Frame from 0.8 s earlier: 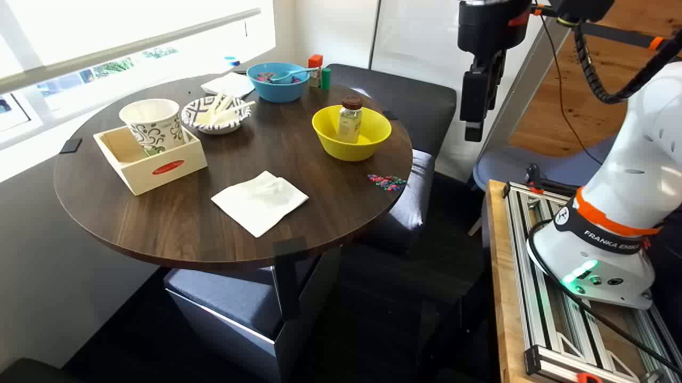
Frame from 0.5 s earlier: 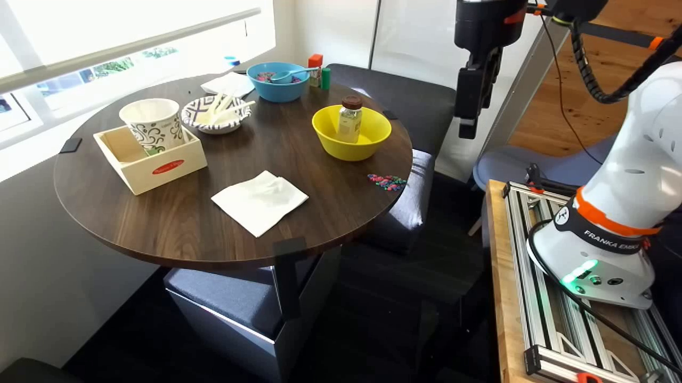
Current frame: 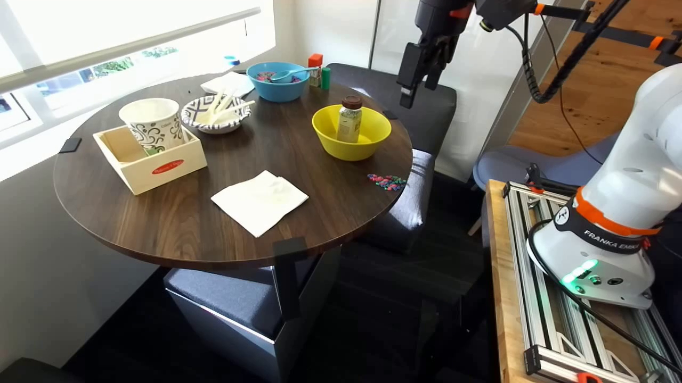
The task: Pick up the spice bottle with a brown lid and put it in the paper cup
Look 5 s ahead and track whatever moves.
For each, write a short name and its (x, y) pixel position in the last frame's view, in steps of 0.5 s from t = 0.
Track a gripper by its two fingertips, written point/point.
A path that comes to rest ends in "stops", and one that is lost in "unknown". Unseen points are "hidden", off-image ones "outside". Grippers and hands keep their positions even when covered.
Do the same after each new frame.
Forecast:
spice bottle with brown lid: (350, 123) (350, 123) (350, 123) (350, 123) (350, 123) (350, 123) (352, 119) (338, 91) (325, 68) (299, 56) (231, 26)
gripper: (429, 89)/(408, 107) (406, 88)/(383, 102) (384, 88)/(361, 100) (362, 98)/(340, 111) (354, 111)/(333, 124) (357, 115)/(340, 125) (358, 117)/(347, 124) (349, 85)/(338, 92) (335, 59)/(325, 66) (311, 48)/(301, 55) (237, 16)/(230, 25)

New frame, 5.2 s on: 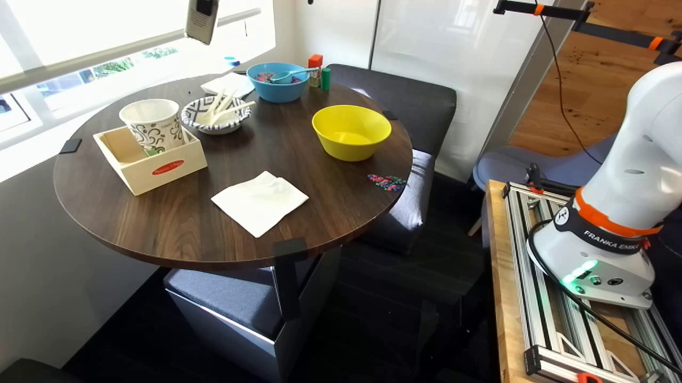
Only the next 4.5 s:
spice bottle with brown lid: (204, 14) (195, 20) (169, 49) (151, 66) (146, 77) (149, 90) (156, 107) (159, 121) stops
gripper: (210, 1)/(205, 12) (207, 2)/(202, 13) (170, 40)/(170, 53) (152, 52)/(154, 65) (148, 64)/(152, 77) (149, 75)/(154, 88) (157, 96)/(163, 108) (156, 100)/(163, 117) (137, 67)/(147, 94) unknown

